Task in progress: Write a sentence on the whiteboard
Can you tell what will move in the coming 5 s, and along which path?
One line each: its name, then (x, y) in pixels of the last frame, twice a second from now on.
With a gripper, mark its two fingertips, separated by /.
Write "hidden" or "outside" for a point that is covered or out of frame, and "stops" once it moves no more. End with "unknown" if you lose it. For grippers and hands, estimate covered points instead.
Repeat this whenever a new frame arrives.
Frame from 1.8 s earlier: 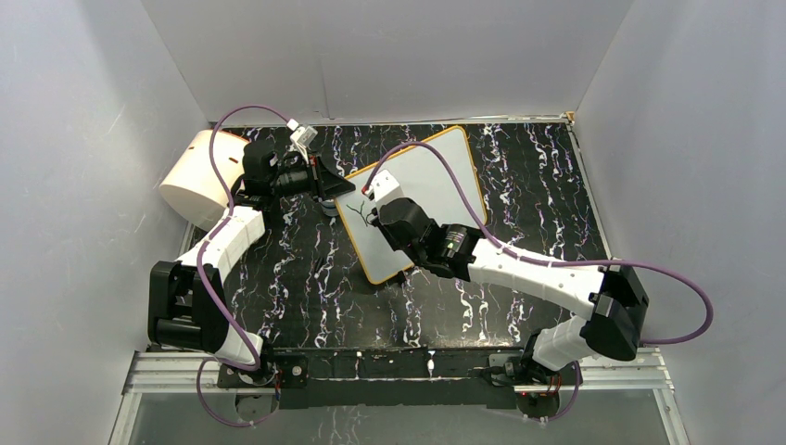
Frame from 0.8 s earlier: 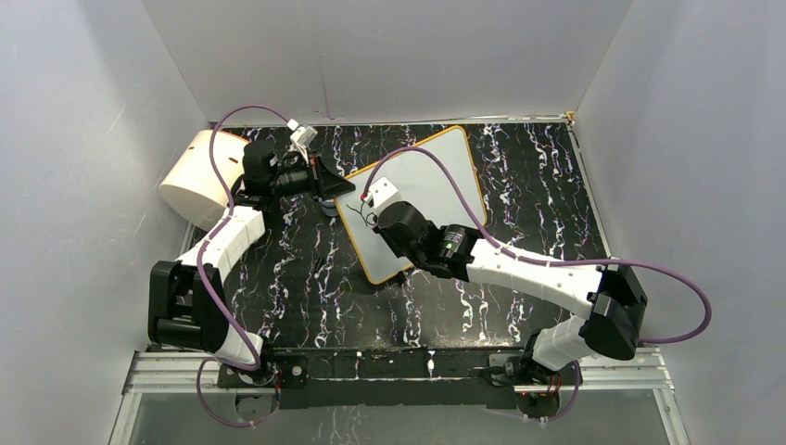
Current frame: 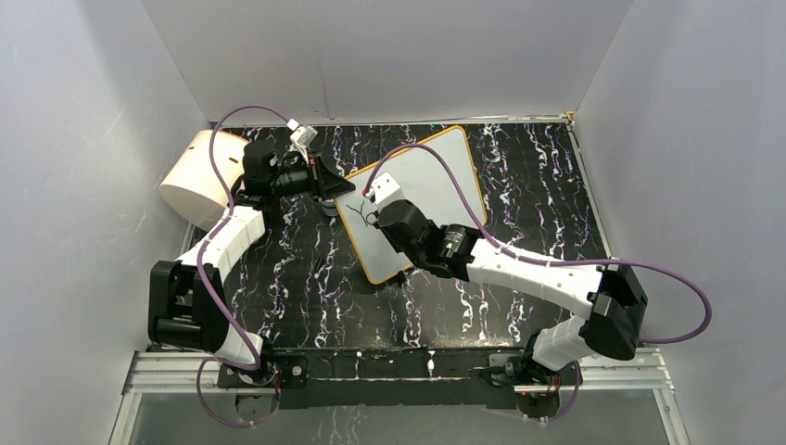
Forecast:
marker pen: (377, 219) (377, 218) (379, 219) (380, 221) (393, 213) (400, 206) stops
robot's right gripper: (394, 224)/(396, 222) (393, 221)/(395, 219) (394, 224)/(397, 222) (396, 228)/(399, 226) (403, 222)/(406, 220) (410, 213)/(413, 212) (408, 210)/(411, 209) (407, 211)/(410, 210) (404, 211)/(407, 210) (404, 216)/(406, 214) (408, 219)/(411, 217)

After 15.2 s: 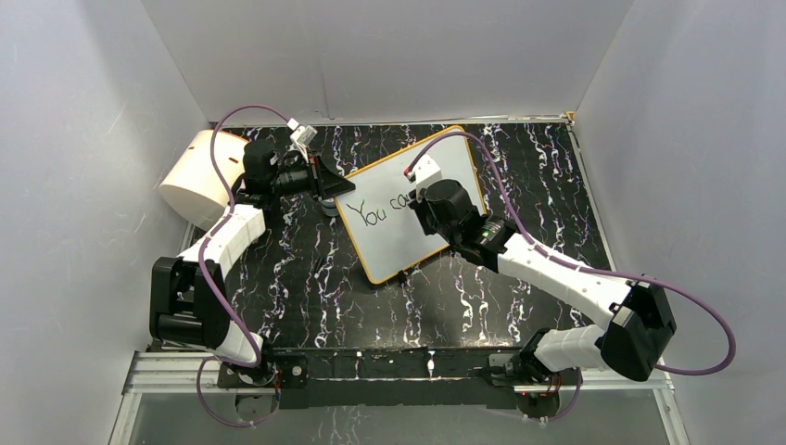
marker pen: (414, 199) (416, 197) (416, 198) (416, 197) (419, 195) (421, 195) (422, 199) (424, 199) (437, 192) (451, 185) (450, 187)
robot's right gripper: (419, 208)/(422, 206) (421, 205)/(423, 203) (421, 207)/(423, 206) (421, 207)/(423, 206) (424, 203)/(426, 201) (426, 205)/(429, 203) (428, 211)/(431, 210) (428, 212)/(431, 210) (439, 202)/(442, 201) (452, 195)/(455, 194) (449, 197)/(452, 195)

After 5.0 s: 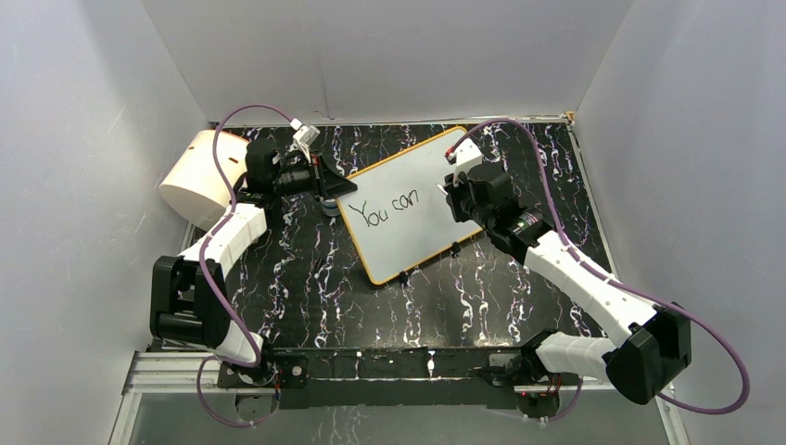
marker pen: (450, 187) (443, 201) (418, 225) (401, 236) (395, 237) stops
robot's right gripper: (449, 197)/(452, 196) (443, 209)/(445, 207) (417, 237)/(420, 235) (400, 246)/(402, 244) (396, 246)/(399, 245) (394, 249)/(396, 247) (398, 255)/(400, 253) (401, 254)/(403, 252) (401, 251)/(404, 249) (401, 248)/(403, 247) (398, 245)/(400, 244)

